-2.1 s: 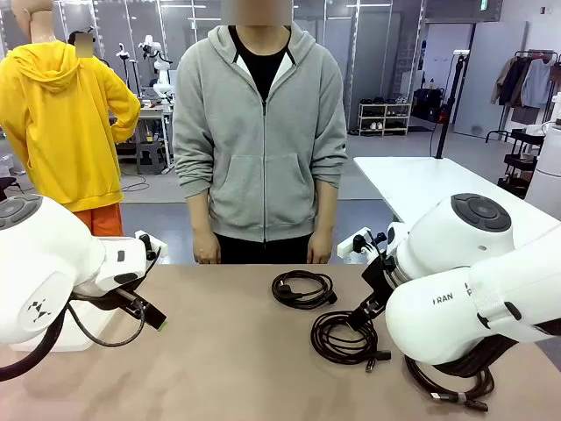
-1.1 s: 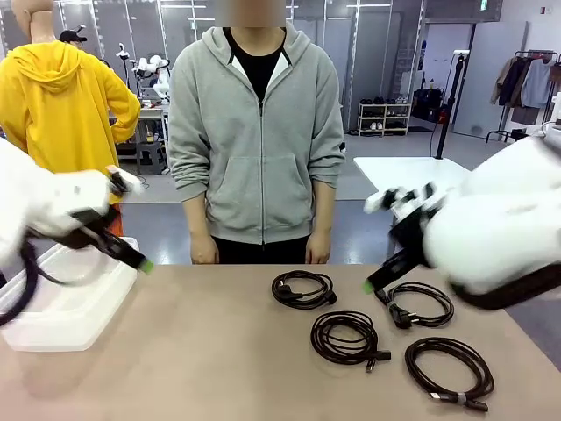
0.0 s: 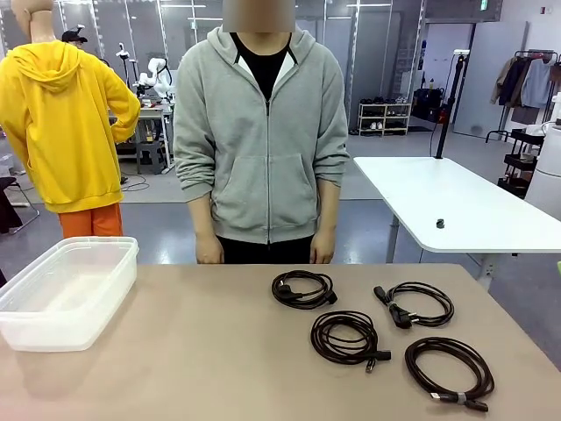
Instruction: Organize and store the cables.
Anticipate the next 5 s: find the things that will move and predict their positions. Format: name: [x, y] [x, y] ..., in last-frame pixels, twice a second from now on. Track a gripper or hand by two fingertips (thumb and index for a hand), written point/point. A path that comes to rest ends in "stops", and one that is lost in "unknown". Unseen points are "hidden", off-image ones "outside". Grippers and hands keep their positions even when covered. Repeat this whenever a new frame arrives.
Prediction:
coiled black power cord: [303, 289] [303, 289] [302, 289] [297, 284] [307, 252] [321, 213] [330, 188] [339, 182] [378, 167] [400, 169] [409, 174]
hand on the left: [222, 261]/[217, 269] [223, 256]/[218, 263] [224, 250]/[220, 256] [228, 244]/[224, 250] [260, 225]/[259, 232] [298, 201]/[303, 213] [323, 187]/[330, 201] [336, 183]/[340, 198] [388, 170]/[383, 182] [415, 173]/[407, 183] [422, 187]/[416, 196]
hand on the right: [312, 261]/[318, 267] [312, 267]/[324, 279] [310, 274]/[326, 290] [307, 282]/[314, 298] [316, 250]/[322, 264] [328, 208]/[334, 218] [332, 182]/[339, 188] [334, 176]/[344, 178] [372, 161]/[386, 158] [396, 163]/[411, 163] [406, 168]/[419, 170]
robot's right gripper: outside/[559, 269] outside/[559, 271] outside/[559, 271] outside/[559, 270] outside/[559, 271] outside/[559, 271] outside/[559, 271] [518, 261]/[497, 264] [451, 266]/[417, 269] [433, 289]/[397, 291] [416, 296]/[381, 298]

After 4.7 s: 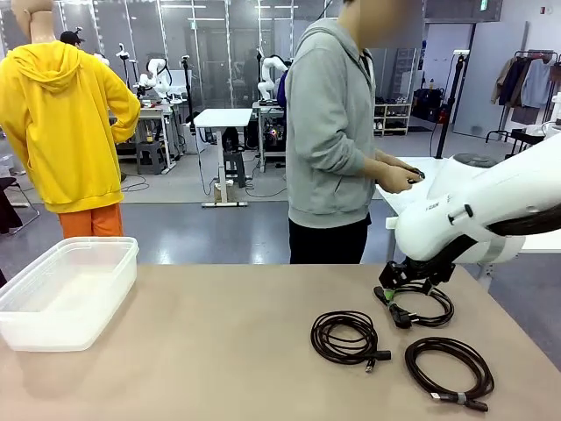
coiled black power cord: [404, 175] [412, 172] [415, 174] [405, 176] [393, 178] [380, 179] [376, 180] [372, 180] hidden hidden hidden
coiled black power cord with grey strap: [416, 304] [416, 304] [416, 304] [415, 304] [414, 304] [413, 303] [415, 295] [417, 287] [384, 282] [328, 279] [278, 283]
hand on the left: [420, 178]/[411, 187] [424, 192]/[420, 201] [424, 200]/[424, 208] [411, 192]/[410, 201] [395, 181]/[392, 189] [379, 170]/[374, 178] [375, 169]/[371, 177] [371, 168]/[368, 175] outside outside outside
hand on the right: [402, 168]/[417, 171] [408, 166]/[420, 166] [414, 162]/[425, 165] [405, 161]/[416, 164] [392, 161]/[402, 163] [379, 161]/[388, 162] [375, 162]/[385, 163] [371, 164]/[382, 164] outside outside outside
robot's right gripper: [425, 294]/[390, 296] [411, 298]/[377, 300] [404, 306]/[371, 308] [389, 310]/[385, 310] [390, 308]/[386, 309] [393, 305]/[386, 306] [393, 306]/[386, 307] [395, 300]/[388, 300] [402, 254]/[394, 255] [327, 248]/[320, 250] [254, 280]/[246, 282]

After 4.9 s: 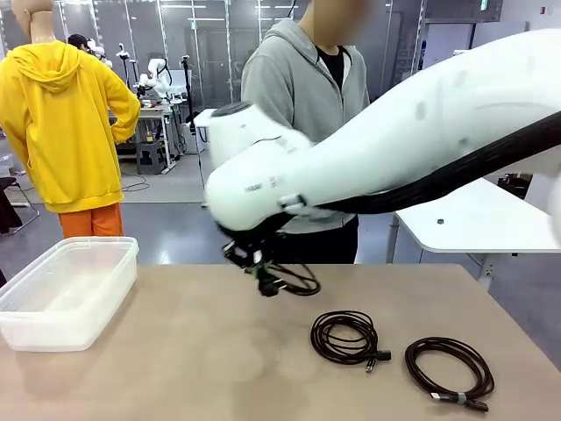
coiled black power cord: hidden hidden hidden hidden hidden hidden [392, 159] [394, 158] [397, 153] [398, 143] [397, 144]
coiled black power cord with grey strap: [284, 277] [254, 306] [256, 317] [258, 323] stops
hand on the left: outside outside outside outside outside outside [388, 134]/[385, 148] [389, 136]/[385, 145] [389, 133]/[386, 139] [388, 127]/[388, 135] [388, 125]/[392, 134]
hand on the right: outside outside outside outside outside outside [386, 137]/[392, 146] [386, 137]/[395, 147] [389, 136]/[399, 145] [393, 131]/[403, 139] [390, 129]/[400, 137]
robot's left gripper: outside outside outside outside outside outside outside outside outside outside [80, 232]/[61, 220]
robot's right gripper: [266, 271]/[258, 273] [233, 305]/[226, 307] [234, 319]/[226, 321] [250, 314]/[214, 323] [257, 293]/[219, 299] [326, 247]/[293, 251] [418, 253]/[399, 262] [484, 262]/[481, 276] [536, 281]/[536, 302] stops

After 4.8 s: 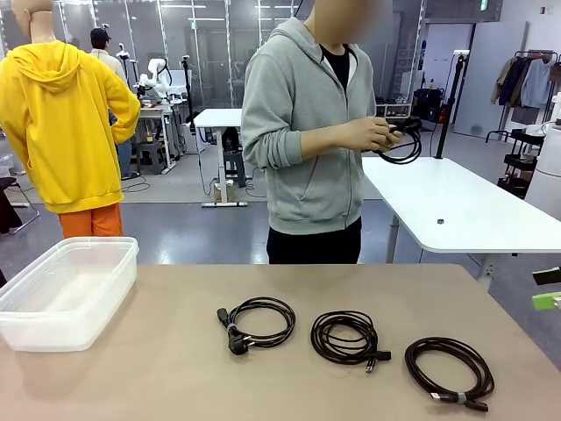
coiled black power cord: [398, 141] [395, 147] [394, 146] [391, 150] [390, 159] [383, 170] [380, 174] [379, 170] stops
hand on the left: [388, 125]/[391, 135] [388, 124]/[392, 131] [389, 125]/[393, 134] [389, 131]/[392, 139] [385, 138]/[389, 152] [383, 148]/[383, 162] [381, 153]/[378, 165] [382, 156]/[378, 167] [381, 150]/[376, 161] stops
hand on the right: [392, 128]/[402, 135] [388, 130]/[397, 139] [387, 130]/[396, 138] [384, 130]/[392, 135] [384, 132]/[394, 139] [381, 137]/[390, 144] [375, 144]/[386, 147] [376, 144]/[391, 144] [376, 141]/[391, 141] [378, 141]/[394, 142] [381, 142]/[396, 145]
robot's left gripper: outside [155, 249]/[129, 234] [177, 258]/[147, 238] [190, 268]/[157, 251] [235, 301]/[201, 286] [253, 312]/[220, 297] [252, 307]/[215, 300] [247, 312]/[208, 323] [247, 326]/[209, 340] [235, 332]/[218, 338] [229, 335]/[228, 335]

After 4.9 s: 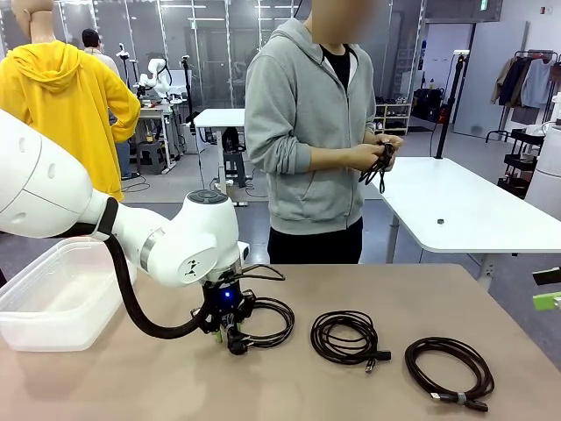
coiled black power cord: [377, 167] [379, 170] [380, 174] [379, 176] [384, 184] [390, 191] [391, 203] [394, 236] [418, 296] [419, 299] [419, 302]
coiled black power cord with grey strap: [258, 324] [252, 307] [247, 291] [244, 286] [187, 261] [131, 236] [58, 220] [53, 246] [68, 275] [70, 283] [71, 291]
hand on the left: [383, 149]/[379, 159] [383, 150]/[382, 158] [383, 150]/[386, 158] [388, 148]/[392, 155] [385, 163]/[386, 171] [381, 178]/[381, 187] [374, 193]/[372, 205] [310, 242]/[307, 253] [224, 245]/[218, 253] [263, 244]/[257, 252] [302, 244]/[297, 251]
hand on the right: [380, 141]/[396, 144] [382, 144]/[396, 148] [384, 147]/[395, 152] [387, 149]/[399, 156] [389, 165]/[401, 172] [390, 180]/[404, 188] [389, 196]/[403, 205] [395, 227]/[415, 236] [416, 277]/[439, 287] [398, 263]/[415, 273] [380, 248]/[391, 258]
robot's left gripper: [235, 332]/[221, 337] [233, 332]/[226, 334] [225, 291]/[216, 293] [221, 284]/[212, 285] [223, 271]/[214, 272] [155, 217]/[148, 218] [43, 218]/[36, 219] [30, 241]/[23, 242] [48, 274]/[41, 275] [57, 281]/[31, 282] [60, 271]/[30, 272]

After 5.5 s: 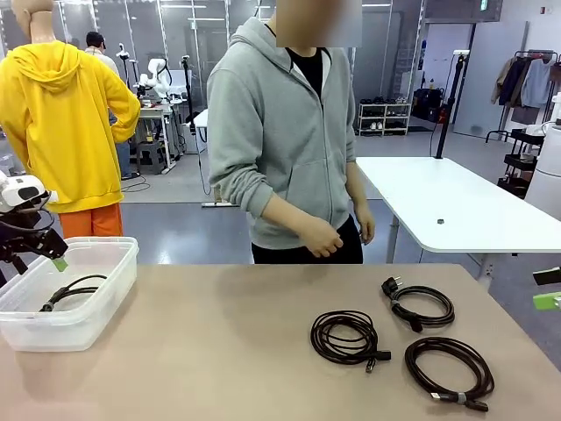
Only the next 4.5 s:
loosely coiled black USB cable: [347, 339] [343, 335] [338, 332] [330, 291] [338, 255] [366, 195] [371, 157] [355, 152] [341, 152] [344, 155]
hand on the left: [341, 243]/[336, 251] [337, 278]/[339, 285] [332, 313]/[343, 318] [333, 276]/[341, 281] [345, 237]/[345, 243] [364, 174]/[359, 185] [357, 152]/[360, 166] [347, 154]/[353, 164] [337, 143]/[346, 160] [336, 149]/[346, 161]
hand on the right: [362, 233]/[366, 244] [360, 234]/[362, 243] [358, 234]/[359, 243] [375, 235]/[374, 245] [376, 226]/[370, 236] [368, 200]/[352, 210] [372, 164]/[360, 173] [363, 154]/[355, 166] [354, 148]/[346, 165] [354, 151]/[347, 165]
robot's left gripper: [61, 269]/[26, 271] [62, 269]/[26, 271] [62, 268]/[27, 269] [24, 243]/outside outside stops
robot's right gripper: [534, 281]/[534, 302] [534, 281]/[534, 302] [534, 281]/[534, 302] [534, 281]/[534, 302] [534, 281]/[534, 302] [532, 280]/[532, 300] [457, 252]/[437, 259] [437, 271]/[409, 278] [418, 298]/[389, 304] [411, 302]/[382, 307]

